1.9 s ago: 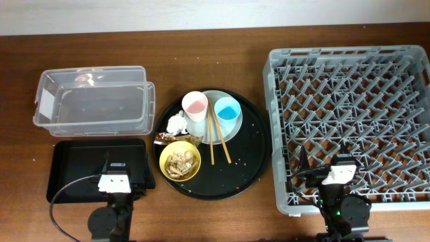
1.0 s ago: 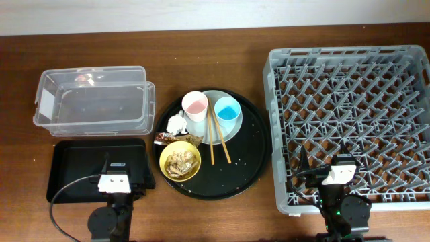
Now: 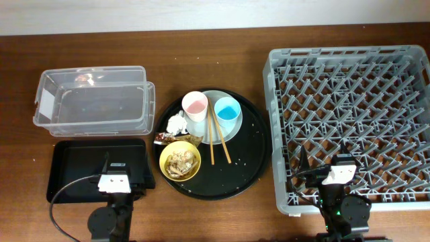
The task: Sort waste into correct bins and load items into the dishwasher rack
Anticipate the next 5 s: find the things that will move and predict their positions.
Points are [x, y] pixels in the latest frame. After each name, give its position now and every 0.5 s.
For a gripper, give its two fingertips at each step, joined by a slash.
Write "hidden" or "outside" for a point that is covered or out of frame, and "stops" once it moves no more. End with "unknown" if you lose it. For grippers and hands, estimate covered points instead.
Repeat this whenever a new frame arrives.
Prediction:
crumpled white napkin: [177, 124] [177, 124] [177, 124] [177, 124] [177, 124] [177, 124] [177, 124] [177, 124] [177, 124] [178, 124] [167, 93]
robot's left gripper: [109, 153]/[146, 153] [109, 153]/[146, 153] [109, 153]/[146, 153] [109, 153]/[146, 153] [109, 152]/[146, 152] [115, 157]/[154, 165] [118, 122]/[148, 123] [156, 124]/[177, 125] [166, 125]/[185, 126] [174, 126]/[174, 126] [157, 90]/[157, 90]

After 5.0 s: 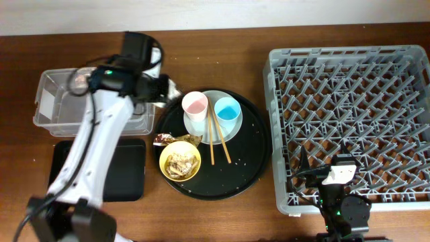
crumpled white napkin: [167, 93] [101, 106] hidden hidden [105, 113] stops
brown and gold wrapper: [178, 139] [178, 139] [178, 139] [178, 139] hidden [178, 139] [178, 139] [184, 129] [187, 124] stops
yellow bowl: [180, 161] [180, 161] [180, 161] [180, 161] [180, 161] [180, 161] [180, 161] [176, 160] [159, 159] [137, 157] [117, 154]
food scraps: [181, 164] [181, 164] [181, 164] [181, 164] [181, 164] [181, 164] [181, 164] [177, 163] [160, 162] [138, 163] [116, 165]
robot's left gripper: [157, 90]/[157, 90] [97, 99]/[106, 96] [103, 110]/[125, 101] [145, 127]/[160, 121] [181, 149]/[191, 147] [197, 155]/[207, 156] [196, 155]/[202, 155] [197, 156]/[197, 156] [188, 154]/[188, 154] [134, 145]/[134, 145] [87, 152]/[87, 152]

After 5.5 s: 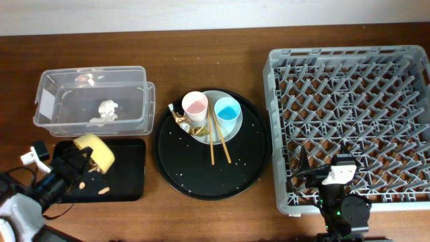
yellow bowl: [95, 152] [97, 146] [95, 146] [96, 148] [142, 148] [171, 167] [185, 168] [189, 168] stops
food scraps: [93, 167] [100, 174] [106, 173] stops
robot's left gripper: [91, 150]/[91, 150] [88, 144]/[88, 144] [83, 146]/[83, 146] [84, 147]/[84, 147] [141, 138]/[141, 138] [188, 164]/[188, 164] [202, 169]/[203, 169] [197, 137]/[208, 137] [160, 118]/[171, 111] [169, 121]/[179, 114] [177, 125]/[187, 119]

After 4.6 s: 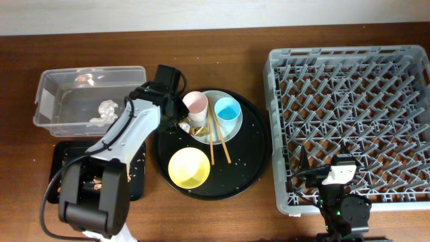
brown and gold wrapper: [187, 124] [189, 125] [192, 125] [191, 124] [176, 116] [120, 100] [111, 98] stops
robot's left gripper: [171, 122]/[180, 115] [178, 125]/[188, 119] [177, 126]/[187, 121] [182, 125]/[182, 125] [170, 112]/[170, 112] [103, 103]/[103, 103] [95, 99]/[99, 94] [117, 94]/[124, 87] [178, 106]/[193, 101] [183, 103]/[198, 99] [182, 107]/[197, 103]

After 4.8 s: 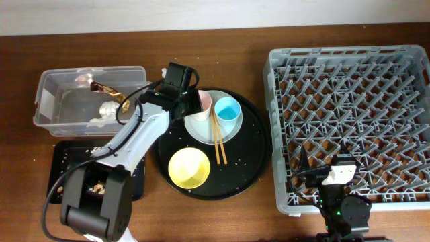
pink cup: [199, 105] [197, 95] [196, 86] [199, 81] [220, 99] [245, 118] [245, 114] [246, 118] [250, 121] [254, 124] [257, 124]
robot's left gripper: [182, 105]/[197, 101] [185, 106]/[193, 104] [190, 107]/[190, 107] [184, 81]/[184, 81] [216, 101]/[216, 101] [239, 115]/[239, 115] [239, 112]/[239, 112] [240, 116]/[240, 116] [250, 124]/[250, 124] stops
robot's right gripper: [303, 147]/[339, 145] [303, 147]/[339, 145] [303, 147]/[339, 145] [299, 153]/[336, 141] [273, 164]/[291, 124] [269, 165]/[268, 120] [274, 155]/[270, 111] [279, 150]/[276, 108] [266, 152]/[259, 111] [262, 154]/[255, 114] [258, 146]/[253, 118]

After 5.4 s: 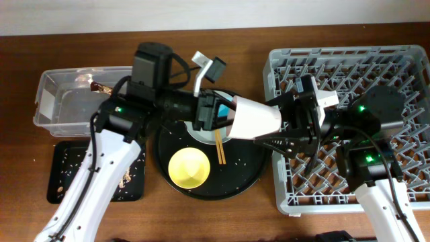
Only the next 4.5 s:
pink cup: [254, 118] [284, 95] [318, 93] [309, 99] [301, 105] [293, 113] [290, 117] stops
blue cup: [227, 112] [227, 112] [227, 112] [227, 112] [227, 112] [227, 112] [227, 112] [226, 110] [231, 88] [236, 81]
robot's left gripper: [243, 112]/[245, 115] [199, 89]/[204, 89] [187, 96]/[193, 95] [190, 104]/[198, 103] [184, 106]/[193, 105] [183, 102]/[192, 102] [206, 93]/[218, 93] [213, 109]/[216, 109] [219, 96]/[219, 96] [218, 74]/[218, 74]
robot's right gripper: [256, 139]/[253, 114] [284, 111]/[287, 96] [314, 102]/[330, 105] [308, 100]/[327, 103] [294, 109]/[311, 110] [289, 111]/[317, 113] [299, 103]/[332, 104] [300, 108]/[335, 110] [303, 108]/[337, 109] [267, 112]/[276, 94]

